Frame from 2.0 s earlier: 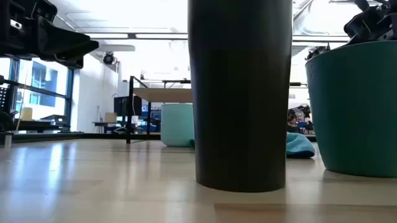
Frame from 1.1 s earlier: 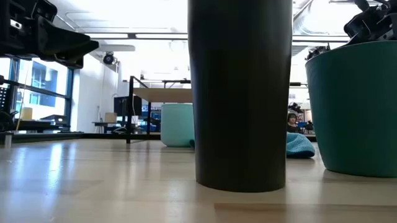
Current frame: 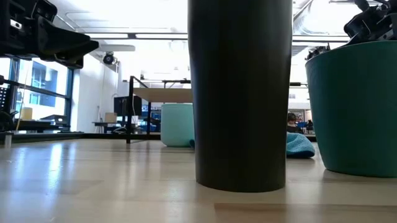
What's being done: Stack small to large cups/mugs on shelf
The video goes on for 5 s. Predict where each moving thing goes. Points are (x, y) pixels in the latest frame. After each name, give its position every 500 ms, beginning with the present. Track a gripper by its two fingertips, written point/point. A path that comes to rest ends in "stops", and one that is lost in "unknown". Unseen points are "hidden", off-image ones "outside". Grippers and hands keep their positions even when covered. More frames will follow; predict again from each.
robot's left gripper: (97, 44)/(90, 39) (96, 43)/(89, 38) (82, 0)/outside outside (100, 23)/(95, 9) (99, 33)/(94, 17) (139, 31)/(135, 19) (174, 69)/(174, 67) (175, 85)/(181, 82) (163, 92)/(170, 89) (162, 96)/(165, 94)
robot's right gripper: (307, 71)/(304, 74) (307, 71)/(304, 74) (307, 71)/(304, 74) (306, 52)/(304, 60) (303, 50)/(302, 58) (311, 37)/(308, 46) (306, 38)/(302, 46) (306, 38)/(302, 47) stops

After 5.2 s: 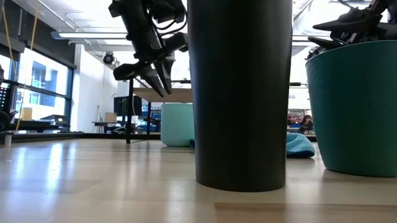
mint green mug: (181, 125) (181, 125) (181, 125) (174, 123) (167, 123) (166, 123) (163, 123) (160, 123) stops
robot's left gripper: (165, 96)/(169, 94) (157, 99)/(164, 97) (161, 112)/(169, 109) (150, 114)/(156, 112) (152, 101)/(154, 99) (164, 94)/(165, 93) (152, 102)/(155, 100) (149, 101)/(156, 99) (146, 109)/(153, 108) (143, 99)/(150, 98) (136, 104)/(142, 104)

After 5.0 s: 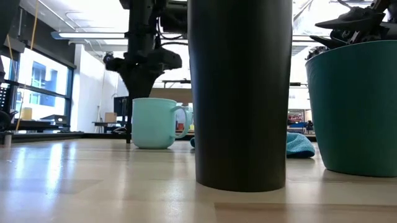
mint green mug: (158, 123) (155, 123) (153, 123) (152, 123) (152, 123) (153, 123) (150, 123) (151, 123) (149, 123) (146, 123) (143, 117)
robot's left gripper: (136, 104)/(142, 104) (136, 115)/(140, 115) (148, 114)/(147, 115) (152, 114)/(151, 115) (156, 114)/(153, 114) (164, 112)/(160, 113) (164, 112)/(160, 113) (161, 113)/(160, 113) (152, 114)/(152, 114) (145, 115)/(147, 114) (141, 114)/(141, 114)

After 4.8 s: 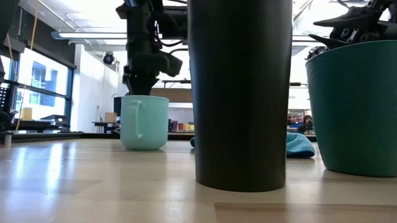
mint green mug: (145, 123) (140, 110) (163, 59) (163, 52) (169, 58) (170, 68) (167, 71) (167, 72) stops
robot's left gripper: (142, 115)/(142, 115) (141, 105)/(141, 105) (160, 60)/(160, 60) (158, 48)/(158, 48) (168, 54)/(168, 54) (165, 66)/(165, 66) (163, 67)/(163, 67) (163, 69)/(163, 69) (162, 72)/(162, 72) stops
robot's right gripper: (307, 37)/(304, 46) (307, 37)/(303, 46) (306, 38)/(303, 46) (304, 39)/(301, 48) (304, 39)/(301, 48) (304, 39)/(301, 48) (304, 42)/(301, 50) (304, 42)/(301, 50) stops

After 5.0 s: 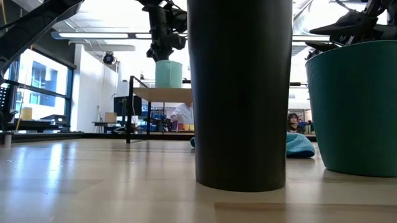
robot's left gripper: (163, 74)/(164, 73) (163, 74)/(164, 73) (165, 73)/(166, 73) (167, 73)/(168, 73) (170, 69)/(171, 69) (170, 68)/(170, 68) (170, 68)/(170, 68) (170, 68)/(171, 68) (172, 68)/(173, 67) (171, 68)/(172, 68) (168, 68)/(169, 68)

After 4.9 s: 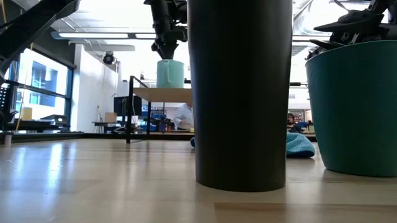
robot's left gripper: (169, 68)/(170, 68) (167, 69)/(168, 68) (170, 68)/(172, 68) (169, 69)/(170, 68) (171, 68)/(172, 67) (169, 68)/(171, 67) (167, 68)/(171, 65) (165, 42)/(170, 37) (156, 6)/outside outside outside
robot's right gripper: (308, 42)/(305, 51) (308, 42)/(305, 51) (308, 42)/(305, 51) (308, 42)/(305, 51) (308, 42)/(305, 51) (308, 42)/(305, 51) (308, 42)/(305, 51) (308, 42)/(305, 51) (308, 43)/(304, 52) (313, 10)/(307, 18) outside/(311, 8)

